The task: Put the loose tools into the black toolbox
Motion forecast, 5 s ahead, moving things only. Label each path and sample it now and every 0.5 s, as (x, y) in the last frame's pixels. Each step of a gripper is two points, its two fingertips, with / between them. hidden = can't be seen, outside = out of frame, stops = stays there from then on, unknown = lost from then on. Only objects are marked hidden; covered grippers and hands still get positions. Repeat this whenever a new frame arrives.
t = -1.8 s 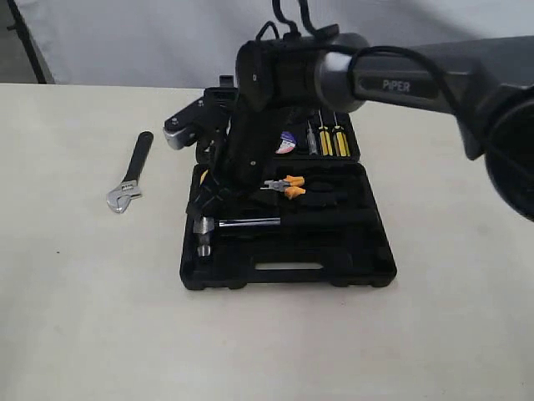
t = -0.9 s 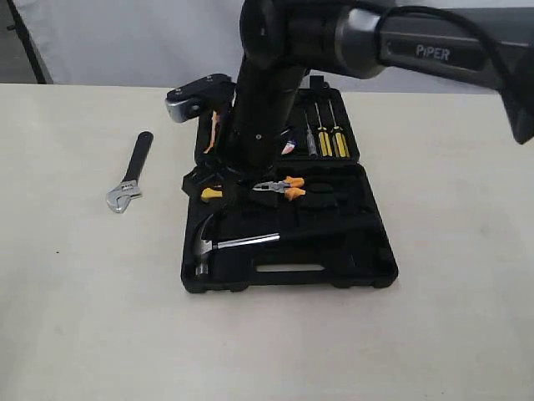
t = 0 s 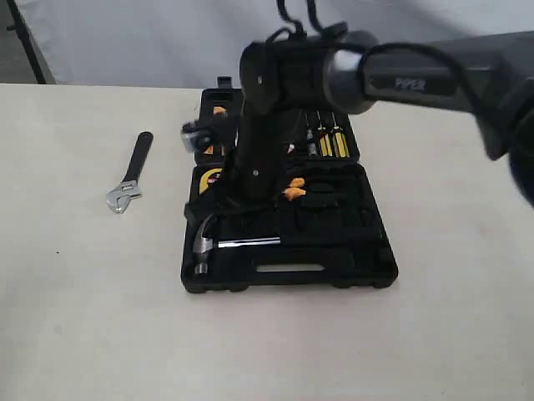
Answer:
adjustable wrench: (132, 175) (132, 175) (132, 175) (140, 190) (133, 215) (132, 218) (130, 224) (127, 231) (116, 244) (108, 250) (100, 252)
robot's right gripper: (240, 226)/(240, 226) (153, 155)/(153, 155) (119, 170)/(119, 170) (137, 207)/(137, 207) (133, 200)/(133, 200) (139, 208)/(139, 208) (122, 208)/(122, 208) (128, 216)/(128, 216) (111, 228)/(111, 228) (130, 210)/(130, 210) (121, 265)/(121, 265)

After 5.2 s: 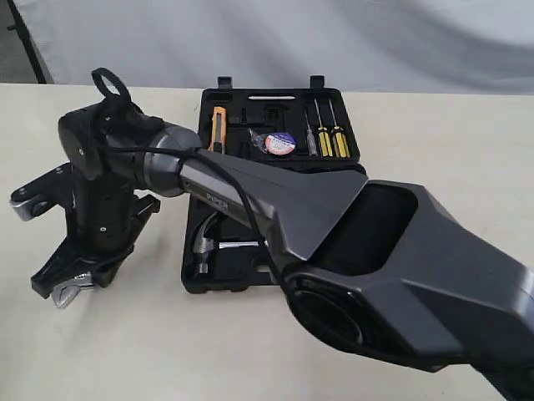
adjustable wrench: (95, 253) (91, 255) (91, 255) (91, 256) (97, 260) (108, 268) (110, 271) (110, 271) (110, 271) (108, 257) (112, 230)
robot's right gripper: (101, 282)/(101, 282) (91, 218)/(91, 218) (129, 247)/(129, 247) (107, 208)/(107, 208) (112, 218)/(112, 218) (149, 239)/(149, 239) (115, 206)/(115, 206) (107, 270)/(102, 232) (112, 291)/(106, 263) (102, 276)/(101, 259) (83, 200)/(83, 195)

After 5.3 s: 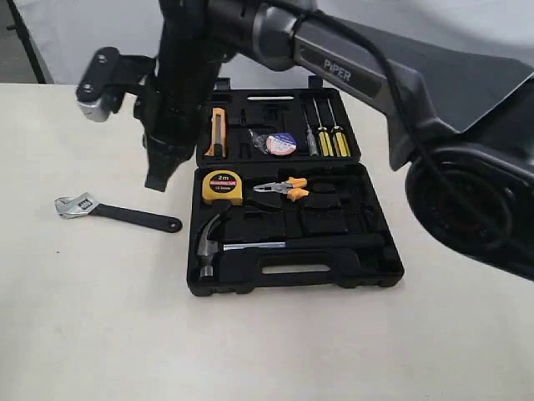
adjustable wrench: (114, 213) (114, 214) (118, 220) (128, 224) (127, 204) (184, 193) (298, 206) (307, 216) stops
robot's right gripper: (155, 171)/(155, 171) (131, 210)/(154, 184) (154, 219)/(156, 217) (109, 233)/(129, 209) (115, 220)/(125, 207) (128, 164)/(137, 150) (279, 205)/(285, 191) (287, 220)/(297, 191) (279, 192)/(279, 191) (316, 261)/(316, 261) (313, 261)/(313, 261)

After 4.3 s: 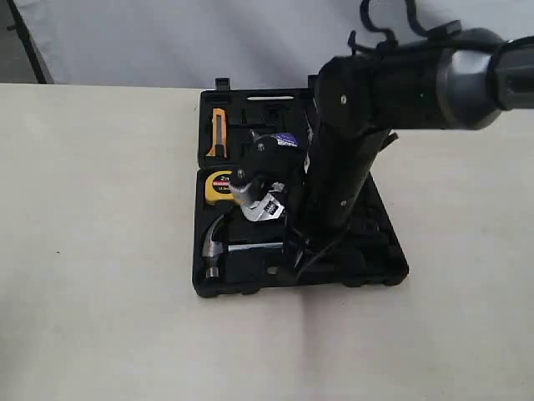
claw hammer: (287, 243) (287, 243) (287, 243) (287, 243) (285, 242) (278, 239) (251, 251) (235, 261) stops
adjustable wrench: (306, 216) (306, 216) (306, 216) (306, 216) (304, 216) (294, 212) (271, 222) (257, 231) stops
black toolbox: (290, 197) (290, 197) (290, 197) (290, 197) (289, 197) (283, 193) (262, 202) (250, 210) stops
robot's right gripper: (303, 257)/(303, 257) (322, 244)/(322, 244) (294, 281)/(294, 281) (244, 326)/(244, 326) (281, 216)/(281, 216) (287, 213)/(287, 213) (249, 242)/(249, 242) (238, 241)/(238, 240) (250, 227)/(277, 208) (250, 222)/(252, 220) (236, 221)/(255, 204)

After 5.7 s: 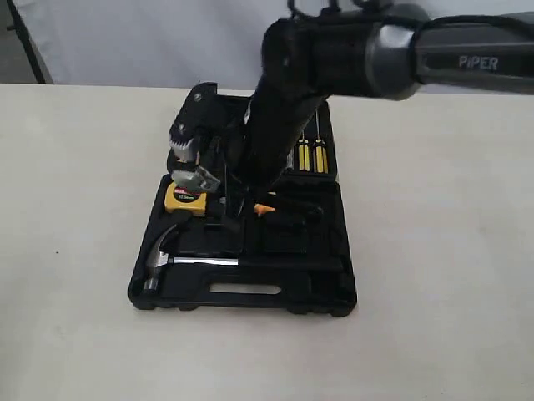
adjustable wrench: (244, 195) (250, 210) (255, 225) (259, 234) (259, 233) (259, 234) (259, 235) (255, 231) stops
robot's right gripper: (235, 201)/(237, 196) (251, 219)/(253, 214) (255, 225)/(257, 220) (245, 221)/(265, 198) (257, 225)/(257, 225) (254, 206)/(254, 206) (240, 232)/(241, 231) (229, 230)/(229, 230) (244, 202)/(244, 202) (426, 215)/(427, 215) outside

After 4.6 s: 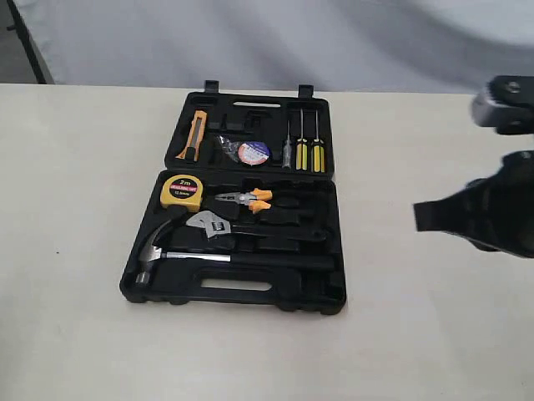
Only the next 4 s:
robot's right gripper: (448, 214)/(449, 214) outside outside outside outside outside stops

